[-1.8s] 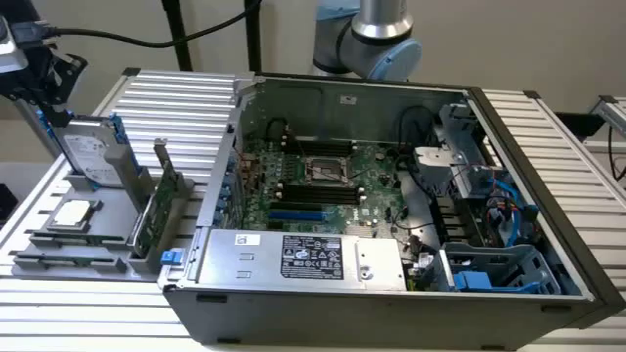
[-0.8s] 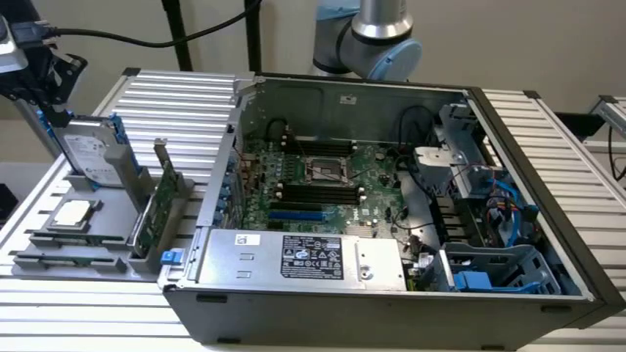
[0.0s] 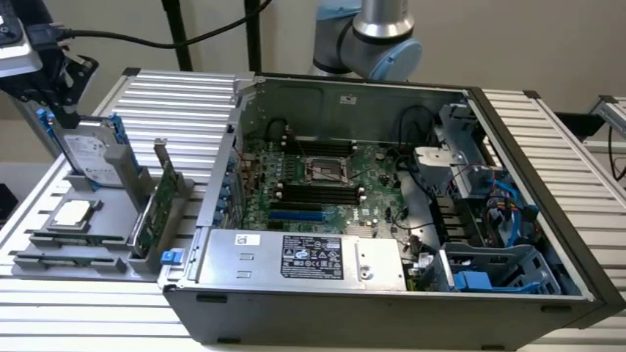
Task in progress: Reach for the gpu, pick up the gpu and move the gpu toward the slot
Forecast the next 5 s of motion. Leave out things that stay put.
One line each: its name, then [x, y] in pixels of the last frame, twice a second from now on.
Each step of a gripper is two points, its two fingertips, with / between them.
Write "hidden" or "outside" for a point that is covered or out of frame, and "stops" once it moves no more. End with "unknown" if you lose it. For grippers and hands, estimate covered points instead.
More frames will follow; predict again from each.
black two-finger gripper: [67, 127]/[73, 126] [82, 130]/[88, 129] [99, 137]/[105, 136] [111, 142]/[117, 141] [116, 145]/[122, 144] [121, 148]/[126, 147] [125, 151]/[131, 150] [122, 151]/[134, 150] [119, 151]/[137, 150] [115, 151]/[140, 150] [112, 151]/[144, 151]

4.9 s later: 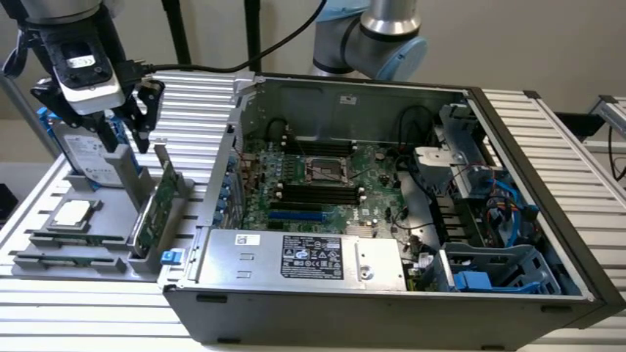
black two-finger gripper: [111, 151]/[144, 151] [113, 155]/[145, 155] [114, 161]/[146, 161] [115, 168]/[147, 168] [117, 174]/[149, 173] [119, 179]/[151, 178] [121, 184]/[153, 184] [123, 189]/[156, 189] [125, 194]/[157, 193] [127, 197]/[158, 196] [130, 201]/[159, 200]

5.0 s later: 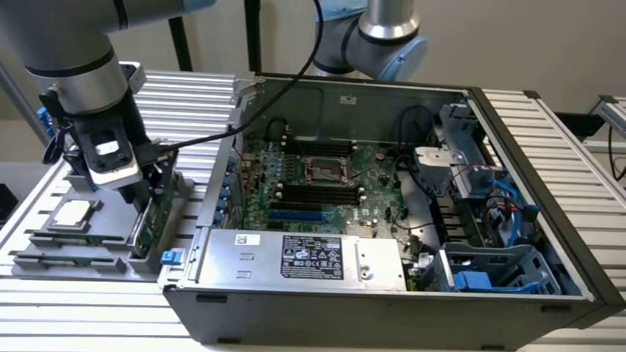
black two-finger gripper: [130, 201]/[159, 200] [133, 205]/[161, 203] [135, 207]/[161, 206] [136, 208]/[160, 206] [138, 208]/[159, 207] stops

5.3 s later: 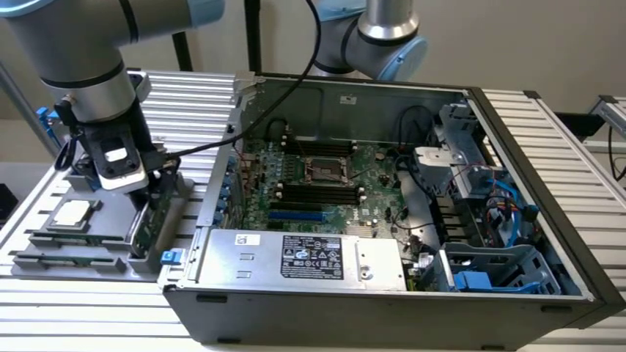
green graphics card: [154, 207] [153, 205] [152, 202] [149, 197] [145, 189] [146, 181] [148, 173] [156, 163] [164, 152] [172, 142] [189, 133]
black two-finger gripper: [141, 208]/[155, 207] [140, 206]/[154, 205] [138, 202]/[153, 201] [135, 195]/[150, 194] [133, 185]/[148, 184] [134, 174]/[150, 173] [138, 163]/[153, 162] [145, 149]/[162, 149] [153, 136]/[170, 135] [161, 123]/[179, 122] [179, 113]/[197, 113]

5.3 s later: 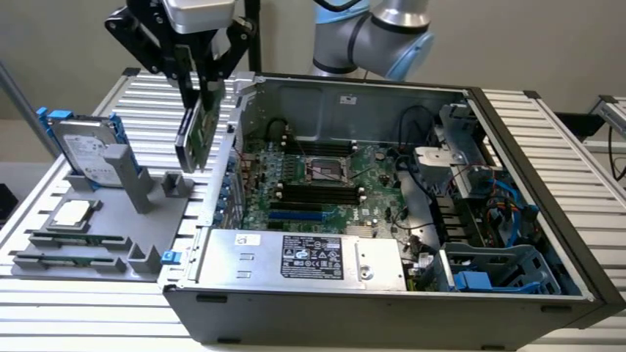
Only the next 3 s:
green graphics card: [200, 128] [217, 130] [235, 132] [255, 133] [275, 134] [295, 135] [307, 136]
black two-finger gripper: [190, 108]/[208, 108] [210, 108]/[228, 108] [230, 109]/[248, 110] [250, 111]/[267, 112] [270, 113]/[287, 114] [289, 116]/[307, 117] [301, 117]/[319, 118]

